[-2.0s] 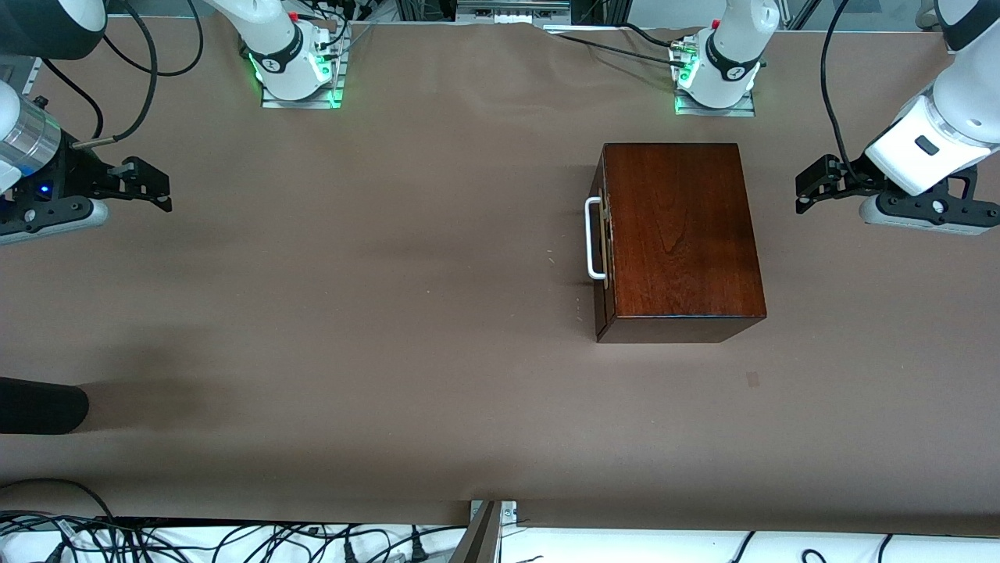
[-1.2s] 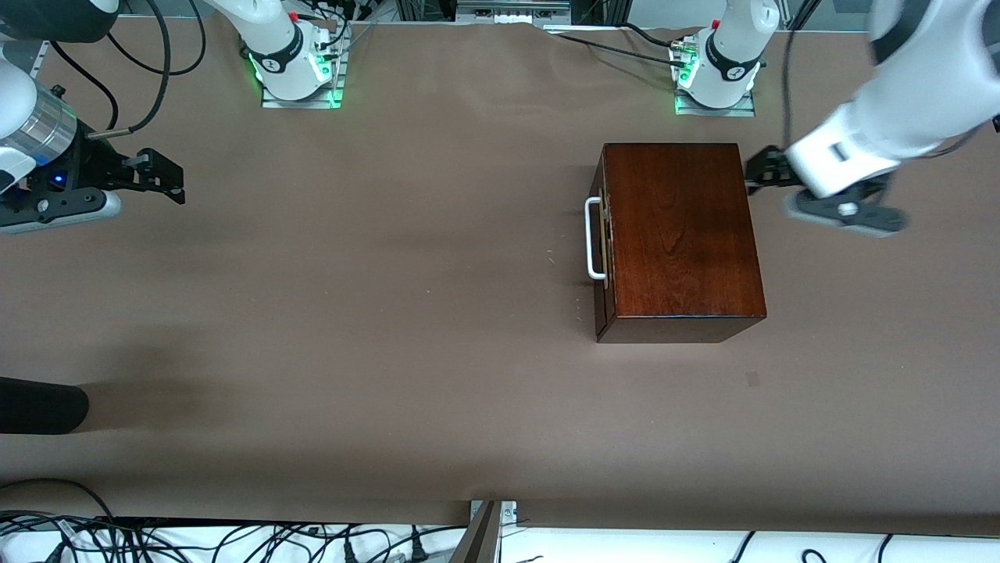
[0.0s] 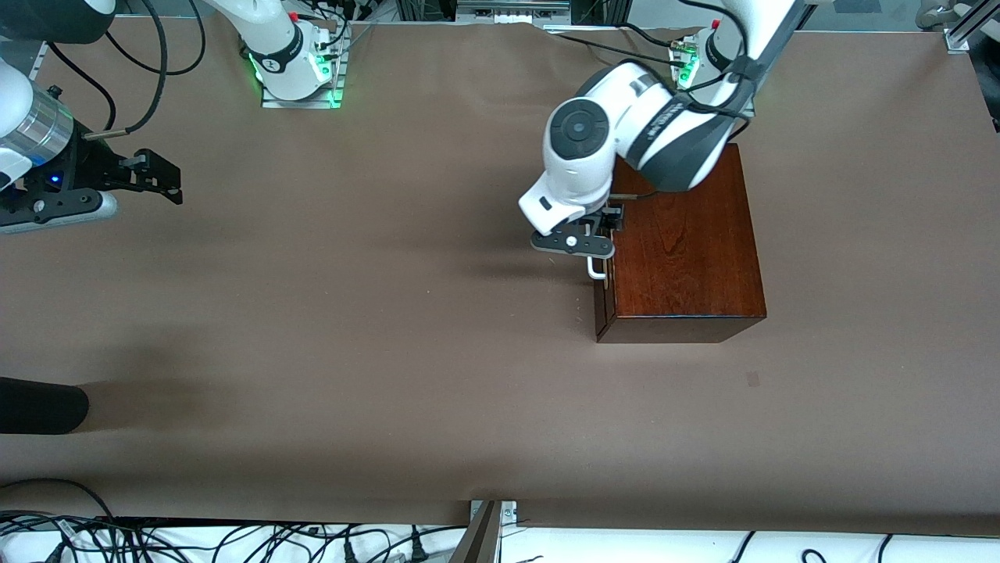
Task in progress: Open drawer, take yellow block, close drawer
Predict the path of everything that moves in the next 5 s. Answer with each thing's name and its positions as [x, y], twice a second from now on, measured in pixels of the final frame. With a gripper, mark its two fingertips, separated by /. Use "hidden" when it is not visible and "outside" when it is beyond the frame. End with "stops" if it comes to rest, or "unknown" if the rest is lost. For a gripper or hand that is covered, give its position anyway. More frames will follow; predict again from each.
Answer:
wooden drawer with white handle: [672, 239] [672, 239] [672, 239] [672, 239] [672, 239] [668, 239] [649, 239] [617, 239] [609, 239] stops
robot's left gripper: [554, 223]/[601, 229] [554, 228]/[599, 232] [557, 235]/[601, 239] [556, 237]/[599, 240] [553, 236]/[595, 239] [551, 239]/[593, 240] [525, 239]/[567, 239] [494, 240]/[536, 242] [485, 236]/[528, 239] [528, 204]/[580, 207] [655, 208]/[717, 213]
robot's right gripper: [115, 210]/[178, 200] [114, 210]/[177, 200] [114, 210]/[177, 200] [114, 210]/[177, 200] [114, 210]/[177, 200] [114, 210]/[177, 200] [114, 210]/[177, 200] [114, 210]/[177, 200] [114, 210]/[177, 200] [122, 216]/[184, 206] [155, 209]/[213, 194]

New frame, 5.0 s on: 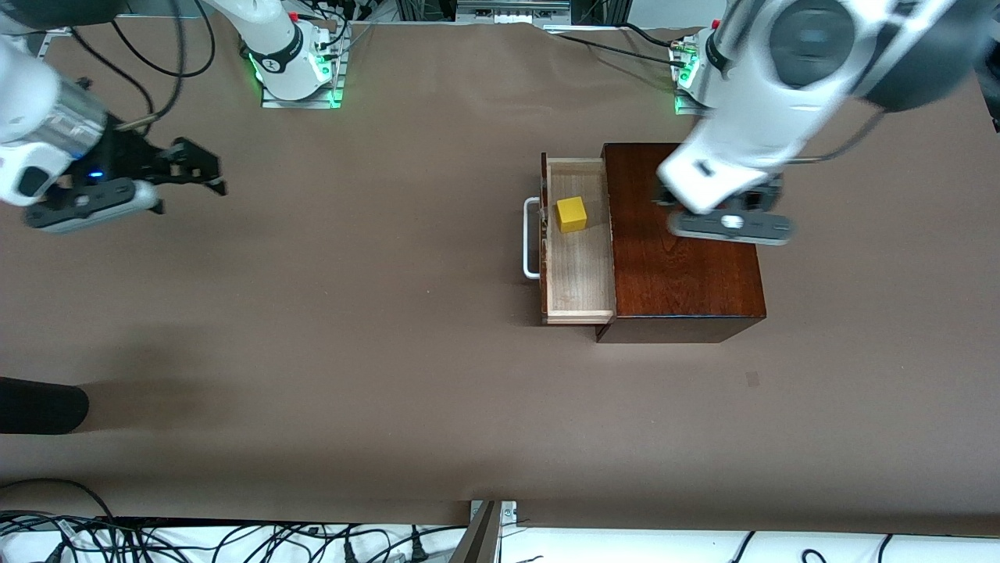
robot's left gripper: [668, 206]/[730, 212] [794, 215]/[857, 225] [817, 201]/[879, 208] stops
robot's right gripper: [164, 208]/[221, 192] [310, 193]/[353, 153] [428, 195]/[458, 149] [444, 195]/[471, 149] [508, 205]/[520, 160] [550, 213]/[553, 171] [566, 230]/[561, 190] [573, 223]/[566, 184] [571, 224]/[565, 186] [568, 226]/[564, 199] [567, 222]/[564, 199]

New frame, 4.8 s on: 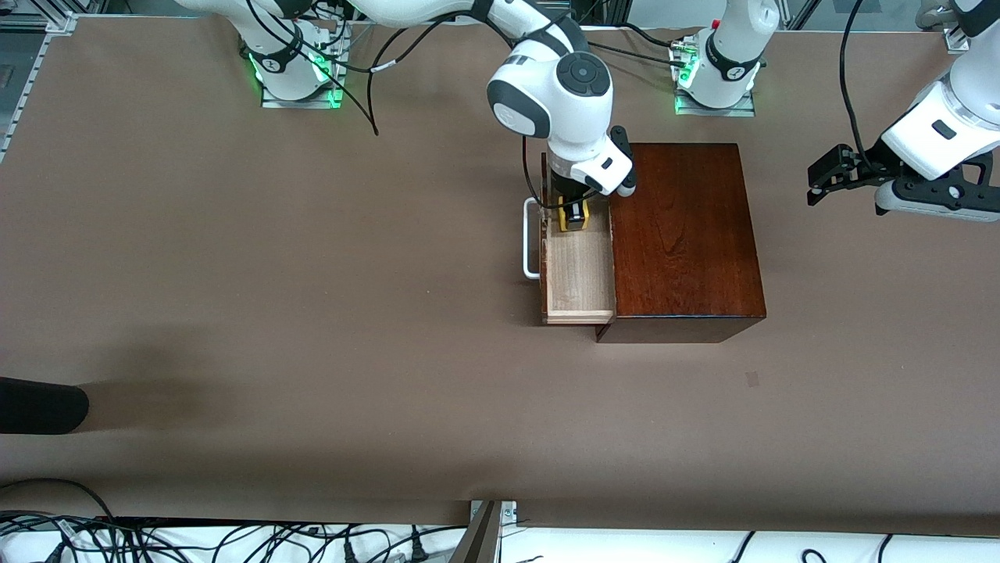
wooden drawer with white handle: [608, 239] [608, 239] [608, 239] [608, 239] [608, 239] [608, 239] [608, 239] [608, 239] [608, 239] [630, 239] [662, 239]
yellow block: [573, 214] [515, 236] [370, 276] [270, 277] [229, 275] [248, 272] [267, 269] [277, 268] stops
robot's left gripper: [811, 199]/[875, 208] [811, 199]/[874, 208] [811, 199]/[874, 208] [810, 199]/[874, 208] [810, 199]/[874, 208] [684, 156]/[739, 181] [578, 157]/[603, 204] [517, 195]/[521, 242] [503, 206]/[499, 248] [534, 209]/[532, 250] [580, 212]/[582, 256]
robot's right gripper: [571, 225]/[567, 203] [520, 244]/[523, 217] [349, 288]/[371, 258] [221, 283]/[251, 260] [209, 281]/[237, 268] [238, 268]/[263, 262] [256, 267]/[280, 265] [267, 268]/[290, 266] [235, 277]/[278, 269] [187, 254]/[238, 243] [143, 222]/[200, 210]

